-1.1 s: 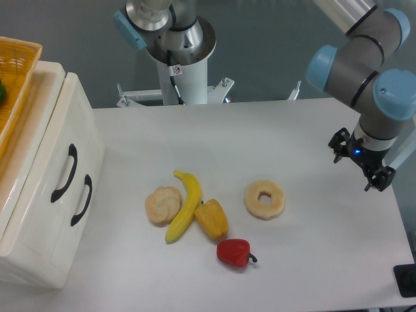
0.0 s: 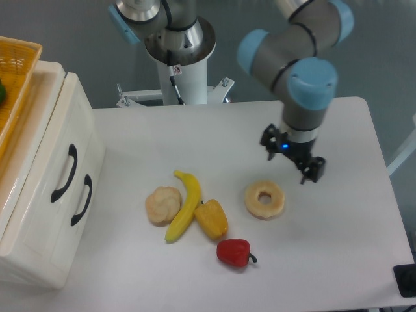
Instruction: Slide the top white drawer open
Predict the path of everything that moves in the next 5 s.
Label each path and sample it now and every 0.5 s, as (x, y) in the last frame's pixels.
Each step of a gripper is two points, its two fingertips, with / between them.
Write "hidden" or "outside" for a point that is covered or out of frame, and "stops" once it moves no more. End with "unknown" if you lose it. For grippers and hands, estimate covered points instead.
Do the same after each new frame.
gripper: (300, 180)/(270, 158) (255, 186)/(222, 168) (202, 189)/(167, 177) (147, 183)/(111, 170) (121, 182)/(83, 168) (121, 182)/(82, 168) (112, 181)/(71, 168) (109, 183)/(69, 169) (108, 185)/(68, 172) (110, 188)/(70, 175) (113, 193)/(73, 180)

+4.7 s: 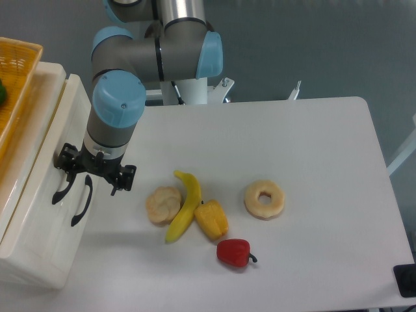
top white drawer: (17, 168) (23, 170) (29, 171) (42, 173) (55, 175) (69, 178) (83, 180) (87, 181) stops
gripper: (112, 191)/(72, 179) (114, 192)/(74, 180) (123, 193)/(83, 181) (137, 194)/(96, 184) (152, 195)/(112, 186) (168, 196)/(128, 188) (181, 196)/(141, 189) (187, 197)/(147, 191) (181, 199)/(142, 192) (201, 198)/(161, 192) (255, 213)/(216, 199)

